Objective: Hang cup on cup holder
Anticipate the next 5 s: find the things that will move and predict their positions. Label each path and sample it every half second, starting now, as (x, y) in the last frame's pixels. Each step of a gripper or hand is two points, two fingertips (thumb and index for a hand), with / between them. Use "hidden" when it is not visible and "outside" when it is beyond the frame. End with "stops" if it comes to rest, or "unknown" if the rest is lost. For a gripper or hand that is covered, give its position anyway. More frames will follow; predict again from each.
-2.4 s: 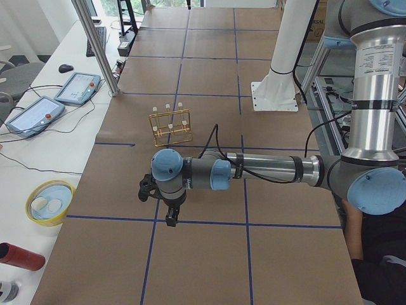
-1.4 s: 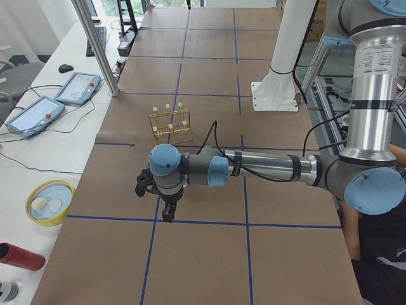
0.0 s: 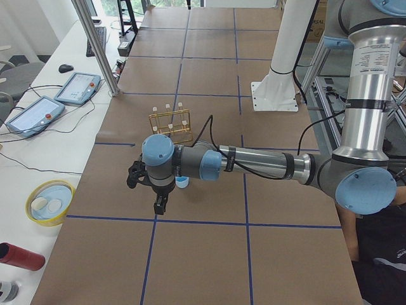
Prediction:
robot's left gripper: (163, 210)/(169, 188) (156, 202)/(163, 180) (151, 185)/(157, 164) (154, 167)/(159, 149) (166, 162)/(168, 144) (172, 166)/(173, 148) (178, 166)/(180, 148) (181, 175)/(182, 158) (188, 181)/(188, 165) (190, 184)/(190, 167) (190, 184)/(190, 169)

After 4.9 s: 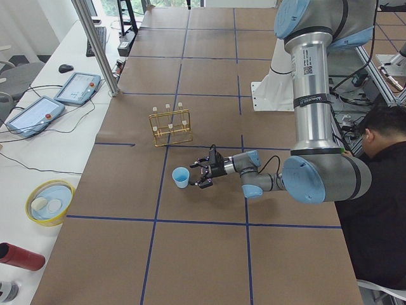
light blue cup: (181, 177) (181, 177) (181, 177) (180, 177) (179, 177) (178, 176) (177, 162) (176, 148) (175, 136) (173, 127) (171, 126)
human hand on the left: outside outside outside outside outside (354, 194)/(348, 192) (357, 197)/(350, 195) (360, 200)/(352, 199) (357, 203)/(349, 202) (351, 207)/(344, 205) outside
human hand on the right: outside outside outside outside outside (359, 189)/(355, 180) (358, 193)/(354, 186) (358, 198)/(354, 192) outside outside outside
robot's left gripper: (190, 184)/(190, 168) (189, 188)/(189, 172) (186, 189)/(185, 173) (180, 188)/(180, 172) (178, 188)/(177, 173) (176, 188)/(176, 174) (173, 180)/(173, 169) (171, 161)/(173, 151) (168, 144)/(172, 139) (165, 131)/(171, 133) (161, 126)/(167, 134)

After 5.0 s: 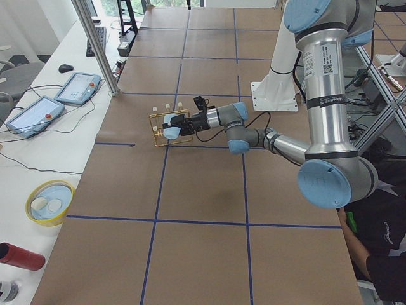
light blue cup: (171, 126) (172, 121) (175, 118) (179, 118) (182, 118) (183, 119) (183, 121) (182, 122) (183, 123) (184, 124) (185, 126)
human hand on the left: outside outside (342, 205)/(337, 203) (345, 203)/(338, 202) (350, 200)/(343, 199) (355, 195)/(349, 194) (358, 196)/(351, 194) (357, 195)/(351, 193) (361, 196)/(353, 195) (369, 197)/(358, 197) (371, 198)/(362, 197)
human hand on the right: outside outside (347, 197)/(342, 194) (340, 193)/(335, 187) (341, 190)/(336, 183) (351, 189)/(344, 184) (352, 187)/(346, 181) (352, 188)/(346, 182) (353, 189)/(347, 182) (357, 185)/(352, 177) (363, 178)/(358, 169)
robot's left gripper: (162, 126)/(167, 134) (162, 116)/(164, 131) (166, 111)/(168, 126) (173, 113)/(174, 128) (175, 112)/(176, 126) (175, 113)/(176, 127) (175, 116)/(176, 129) (176, 117)/(176, 130) (176, 118)/(177, 130) (177, 118)/(178, 130) (179, 114)/(179, 132)

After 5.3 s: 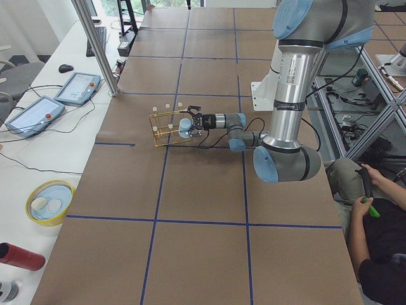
human hand on the left: (372, 199)/(363, 197) (371, 199)/(362, 197) (370, 198)/(361, 197) (369, 198)/(360, 197) (367, 198)/(357, 196) (365, 197)/(355, 196) outside outside outside outside outside
human hand on the right: (365, 174)/(361, 165) (365, 176)/(361, 166) (365, 178)/(361, 168) (365, 180)/(362, 170) (364, 183)/(360, 175) (363, 186)/(360, 179) outside outside outside outside outside
robot's left gripper: (179, 114)/(179, 131) (180, 111)/(180, 130) (182, 110)/(182, 129) (182, 114)/(184, 127) (179, 115)/(186, 120) (174, 116)/(185, 116) (169, 123)/(183, 120) (164, 141)/(180, 135) (156, 172)/(170, 161) (158, 190)/(168, 173) (160, 200)/(166, 179)

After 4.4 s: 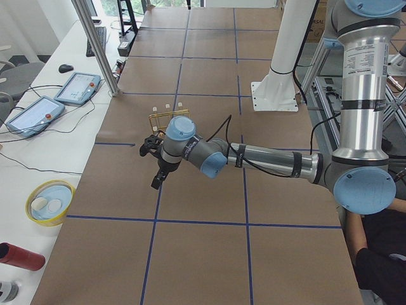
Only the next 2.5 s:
robot's left gripper: (157, 188)/(168, 172) (160, 199)/(166, 178) (160, 209)/(167, 188) (164, 214)/(170, 192) (168, 222)/(176, 199) (171, 229)/(178, 206)

